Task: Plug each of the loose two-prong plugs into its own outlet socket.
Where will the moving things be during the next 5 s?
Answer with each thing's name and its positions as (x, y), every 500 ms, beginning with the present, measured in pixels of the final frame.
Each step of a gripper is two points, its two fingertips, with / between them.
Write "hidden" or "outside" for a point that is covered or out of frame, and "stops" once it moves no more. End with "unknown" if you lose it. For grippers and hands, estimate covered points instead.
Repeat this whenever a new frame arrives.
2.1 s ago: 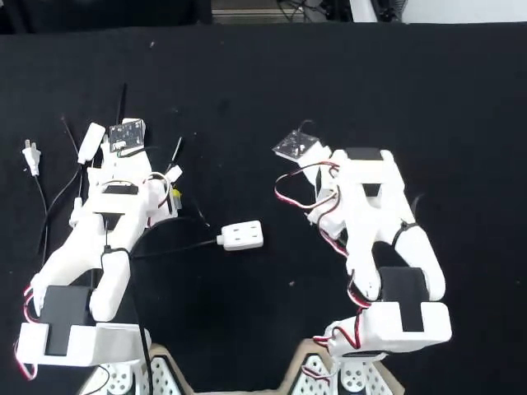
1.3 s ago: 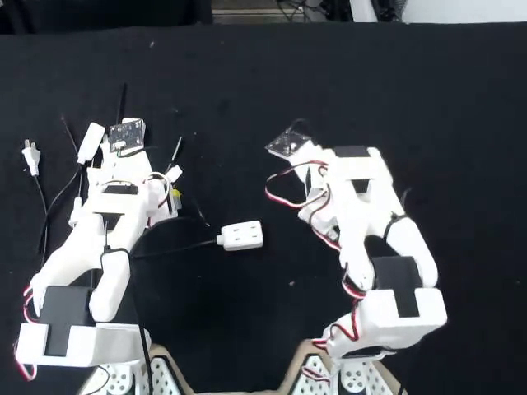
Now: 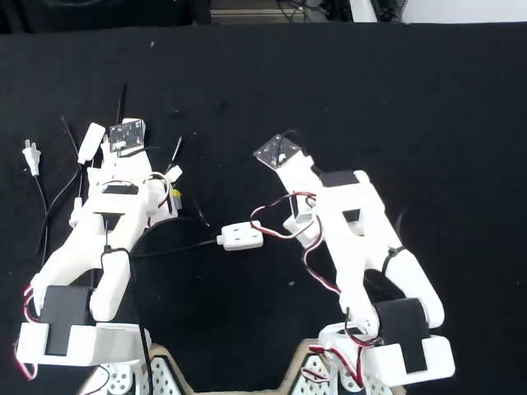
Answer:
left gripper: (175, 195)/(165, 200) (175, 195)/(165, 200) (175, 195)/(165, 200) (175, 195)/(165, 200) (175, 195)/(165, 200) (175, 195)/(165, 200) (175, 195)/(165, 200) (175, 195)/(165, 200) (173, 194)/(162, 198) (171, 194)/(158, 195) (175, 190)/(158, 191)
right gripper: (303, 229)/(311, 224) (311, 222)/(319, 217) (307, 223)/(315, 219) (300, 227)/(308, 222) (305, 237)/(313, 232) (306, 235)/(315, 230) (304, 232)/(312, 227) (302, 229)/(310, 224) (265, 229)/(273, 223) (221, 229)/(227, 222) (197, 226)/(204, 219)

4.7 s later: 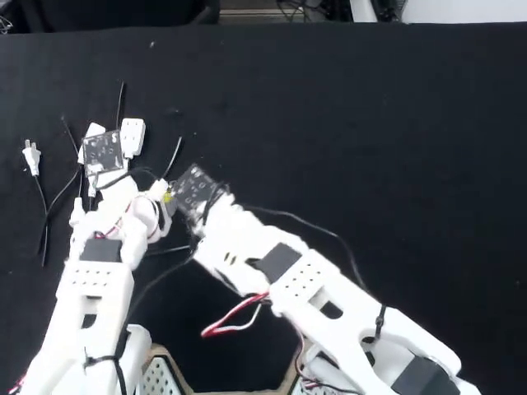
left gripper: (170, 193)/(156, 193) (179, 188)/(159, 190) (188, 185)/(159, 188) (191, 185)/(158, 188) (190, 186)/(158, 188) (194, 188)/(161, 189) (198, 187)/(164, 189) (198, 187)/(164, 189) (198, 189)/(165, 190) stops
right gripper: (203, 229)/(209, 222) (193, 224)/(200, 217) (191, 219)/(198, 213) (192, 216)/(199, 211) (191, 216)/(198, 211) (186, 224)/(192, 218) (184, 228)/(191, 221) (191, 232)/(198, 225) (193, 234)/(199, 227) (223, 231)/(230, 225) (254, 228)/(262, 222)

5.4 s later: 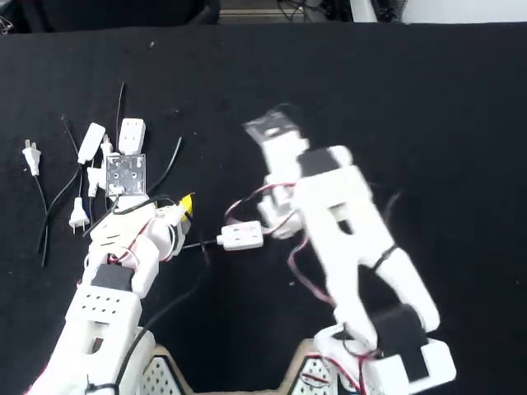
left gripper: (194, 193)/(164, 193) (196, 203)/(174, 202) (198, 207)/(183, 207) (198, 207)/(183, 207) (198, 207)/(183, 207) (198, 207)/(183, 207) (198, 207)/(183, 207) (198, 207)/(183, 207) (198, 207)/(183, 207) (193, 204)/(178, 205) (179, 193)/(165, 195)
right gripper: (278, 225)/(287, 221) (317, 220)/(325, 215) (333, 219)/(342, 214) (332, 221)/(340, 216) (326, 222)/(335, 217) (322, 223)/(330, 218) (323, 223)/(331, 218) (325, 226)/(334, 221) (322, 226)/(330, 221) (290, 213)/(298, 208) (238, 212)/(246, 208)

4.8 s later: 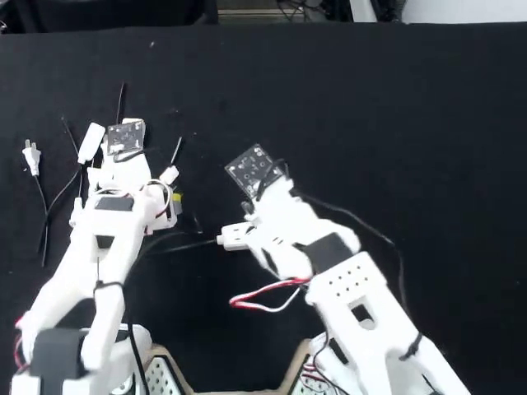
left gripper: (179, 197)/(165, 198) (180, 188)/(165, 189) (181, 183)/(165, 186) (181, 183)/(165, 186) (198, 191)/(179, 188) (200, 194)/(172, 190) (210, 205)/(185, 198) (211, 202)/(185, 196) (210, 197)/(183, 193) (209, 201)/(183, 196) (206, 209)/(183, 201)
right gripper: (244, 206)/(251, 202) (231, 222)/(237, 218) (231, 230)/(238, 225) (231, 230)/(238, 225) (203, 221)/(221, 216) (205, 223)/(224, 217) (211, 228)/(229, 219) (210, 226)/(228, 222) (209, 221)/(229, 224) (215, 224)/(235, 223) (235, 225)/(253, 218)

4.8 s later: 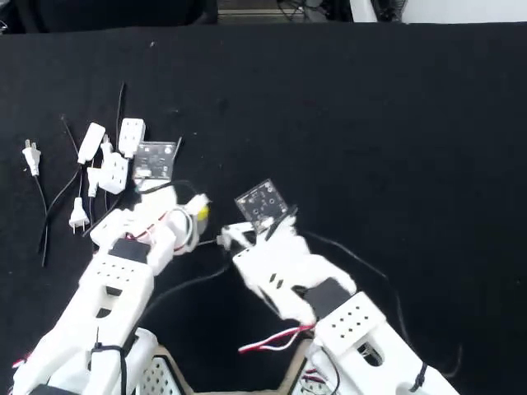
right gripper: (224, 230)/(243, 222) (252, 218)/(269, 212) (262, 218)/(278, 213) (261, 224)/(276, 221) (259, 228)/(273, 230) (258, 229)/(271, 235) (257, 229)/(270, 234) (254, 228)/(268, 233) (249, 225)/(264, 231) stops

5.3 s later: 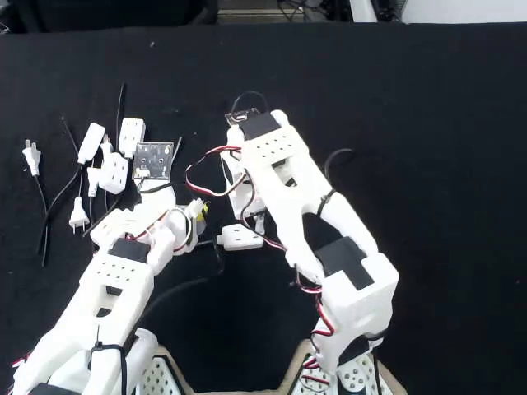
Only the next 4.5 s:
left gripper: (208, 203)/(184, 202) (208, 203)/(184, 202) (208, 203)/(184, 202) (208, 203)/(184, 202) (207, 203)/(184, 202) (205, 204)/(182, 202) (200, 203)/(177, 201) (170, 199)/(151, 200) (104, 193)/(105, 206) (91, 192)/(98, 208)
right gripper: (245, 225)/(260, 233) (247, 225)/(263, 235) (246, 225)/(261, 234) (245, 225)/(260, 232) (244, 226)/(258, 234) (243, 229)/(258, 238) (242, 230)/(259, 241) (239, 230)/(255, 240) (240, 230)/(251, 244) (240, 230)/(247, 249)

